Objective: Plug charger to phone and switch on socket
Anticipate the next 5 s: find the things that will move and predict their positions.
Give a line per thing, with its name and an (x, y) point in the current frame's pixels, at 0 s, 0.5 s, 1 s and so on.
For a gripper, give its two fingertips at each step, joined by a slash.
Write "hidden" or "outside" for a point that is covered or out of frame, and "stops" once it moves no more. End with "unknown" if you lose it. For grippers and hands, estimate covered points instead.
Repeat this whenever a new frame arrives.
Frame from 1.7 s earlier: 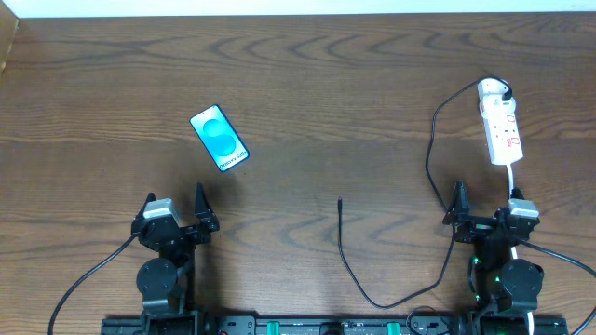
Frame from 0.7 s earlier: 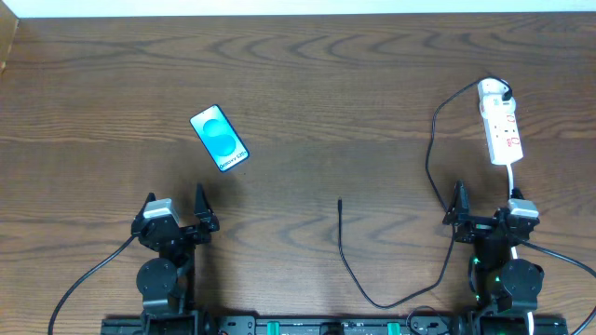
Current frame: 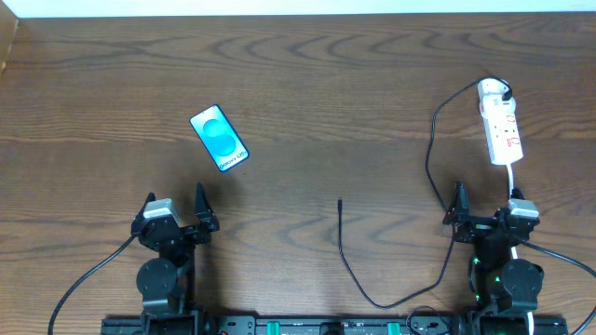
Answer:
robot's left gripper: (156, 195)/(199, 186) (156, 195)/(199, 186) (156, 195)/(198, 186) (156, 195)/(199, 186) (155, 195)/(199, 186) (159, 198)/(202, 189) (151, 190)/(196, 181) (148, 174)/(191, 156) (154, 167)/(195, 147) (159, 151)/(196, 126) (172, 156)/(203, 126)

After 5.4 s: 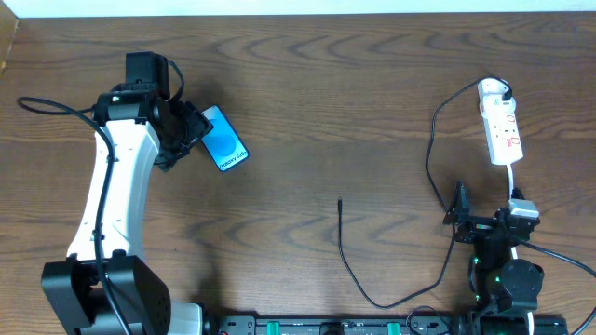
robot's left gripper: (175, 156)/(203, 131) (173, 145)/(206, 119) (194, 146)/(225, 123) (195, 141)/(224, 118) (197, 148)/(226, 125) (201, 142)/(231, 122) (204, 151)/(234, 132) stops

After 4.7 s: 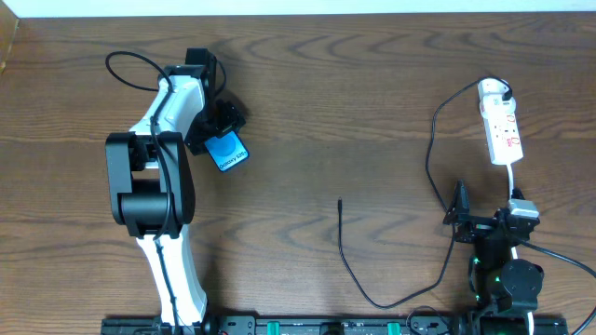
blue-screen smartphone: (220, 138) (219, 138) (219, 138) (219, 139) (219, 139) (219, 139) (219, 140) (219, 138) (242, 129) (273, 120) (281, 113)
robot's left gripper: (204, 151)/(234, 131) (204, 151)/(234, 131) (205, 150)/(233, 132) (206, 149)/(232, 133) (207, 149)/(231, 133) (207, 149)/(231, 133) (207, 149)/(231, 133) (203, 144)/(229, 129) (232, 135)/(254, 114) (275, 129)/(285, 98) (288, 121)/(291, 85)

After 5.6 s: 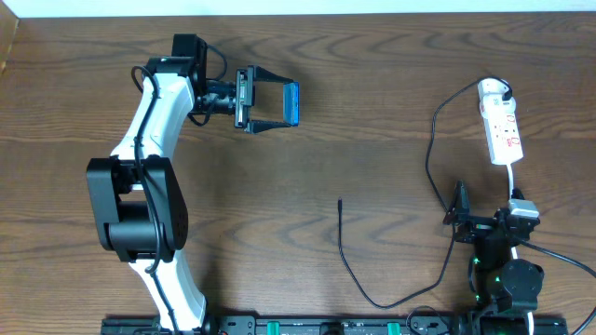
blue-screen smartphone: (291, 104) (291, 104) (291, 104) (291, 104) (291, 104) (291, 104) (291, 105) (280, 117) (277, 118) (273, 119) (270, 120)
robot's left gripper: (289, 120)/(291, 83) (290, 120)/(291, 83) (290, 120)/(291, 83) (290, 120)/(291, 83) (290, 120)/(291, 83) (290, 120)/(291, 83) (289, 120)/(291, 84) (275, 130)/(284, 98) (266, 133)/(278, 103) stops
robot's right gripper: (461, 183)/(512, 189) (461, 183)/(512, 189) (461, 183)/(512, 189) (461, 183)/(512, 189) (461, 183)/(512, 189) (461, 183)/(512, 189) (461, 183)/(512, 189) (461, 183)/(512, 189) (462, 180)/(514, 187) (479, 172)/(536, 180) (485, 132)/(547, 138)

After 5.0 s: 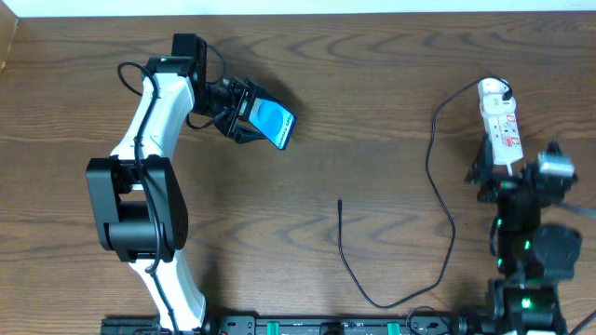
blue-screen smartphone: (270, 120) (270, 120) (271, 120) (273, 120) (277, 121) (278, 122) (278, 122) (287, 121) (301, 121) (311, 119) (316, 128)
robot's left gripper: (266, 133)/(278, 103) (266, 133)/(278, 103) (266, 134)/(277, 103) (267, 134)/(277, 103) (274, 136)/(286, 105) (275, 136)/(284, 105) (274, 137)/(281, 105) (285, 135)/(293, 103) (298, 135)/(306, 103) (309, 133)/(317, 101) (312, 113)/(312, 110)
robot's right gripper: (485, 132)/(547, 138) (438, 63)/(483, 61) (415, 70)/(440, 86) (351, 89)/(374, 96) (335, 86)/(361, 102) (310, 99)/(338, 111) (294, 113)/(326, 120) (291, 121)/(325, 125) (300, 122)/(321, 124) (306, 123)/(320, 124) (316, 131)/(316, 131)

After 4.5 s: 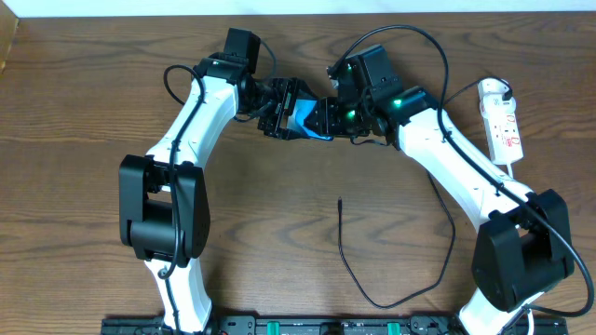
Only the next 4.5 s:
blue-screen smartphone: (311, 119) (316, 128) (335, 97) (339, 57) (323, 52) (316, 54) (313, 53) (290, 52) (262, 66) (252, 75)
robot's left gripper: (309, 133)/(317, 101) (312, 113)/(312, 110) (309, 114)/(320, 75) (311, 65)/(318, 27) (304, 57)/(304, 17) (303, 47)/(303, 27) (304, 39)/(304, 38) (294, 37)/(294, 35) (261, 48)/(261, 47) (259, 48)/(259, 47)
robot's right gripper: (306, 123)/(320, 124) (316, 131)/(316, 131) (350, 99)/(350, 99) (344, 54)/(344, 54) (324, 55)/(324, 55) (320, 57)/(320, 57) (317, 54)/(317, 57) (323, 28)/(327, 73) (353, 31)/(361, 65) (343, 88)/(382, 109)

